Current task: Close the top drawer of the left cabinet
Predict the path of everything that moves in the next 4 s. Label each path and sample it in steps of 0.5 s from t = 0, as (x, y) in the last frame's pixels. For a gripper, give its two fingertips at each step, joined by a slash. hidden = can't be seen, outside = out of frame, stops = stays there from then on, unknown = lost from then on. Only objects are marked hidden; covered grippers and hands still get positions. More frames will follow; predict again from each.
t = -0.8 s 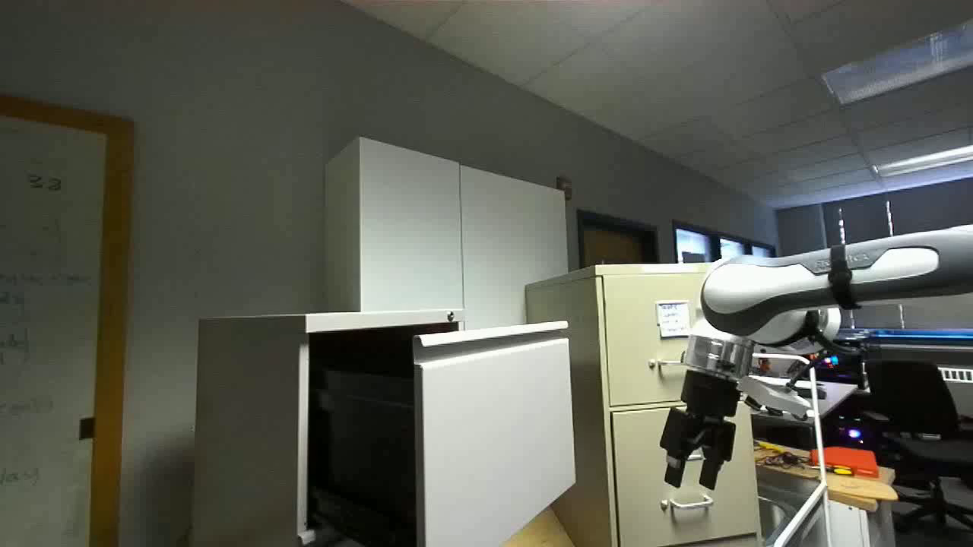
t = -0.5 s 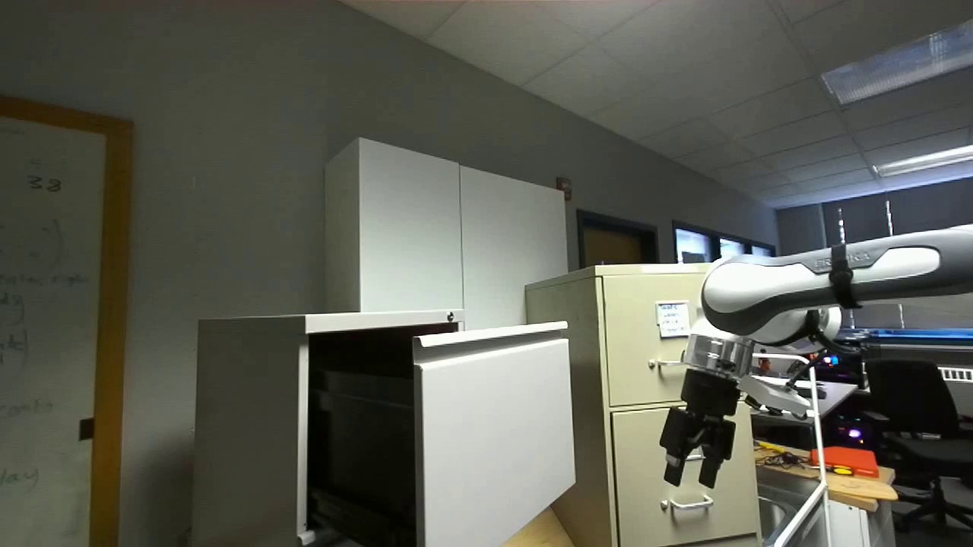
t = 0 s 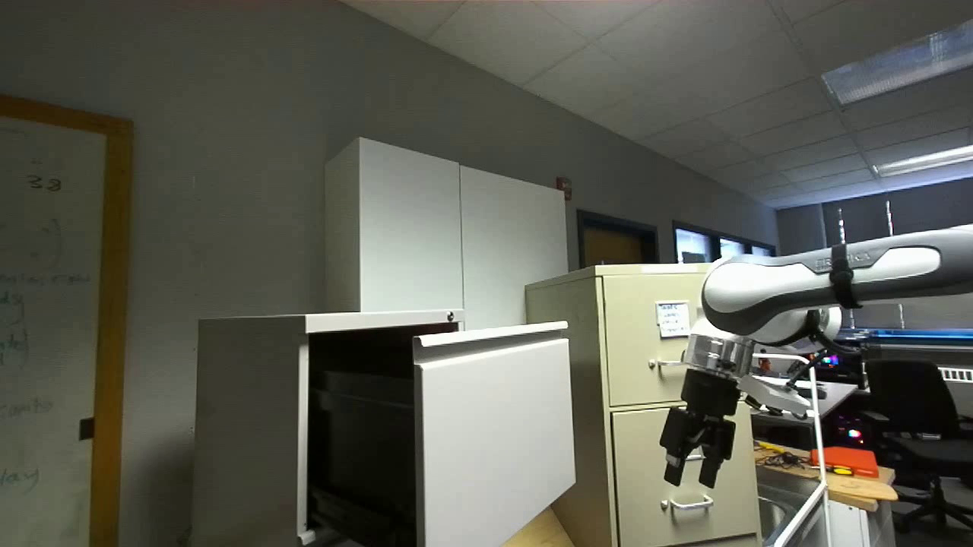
white cabinet drawer: (456, 436) (456, 436) (456, 436) (456, 436) (452, 436) (447, 435) (428, 433) (399, 430) (370, 428)
gripper: (705, 485)/(674, 483) (705, 485)/(673, 483) (684, 463)/(653, 463) (626, 436)/(612, 435) (570, 404)/(570, 404) (524, 391)/(524, 391) (488, 387)/(487, 387) (445, 376)/(445, 376) (407, 362)/(406, 361)

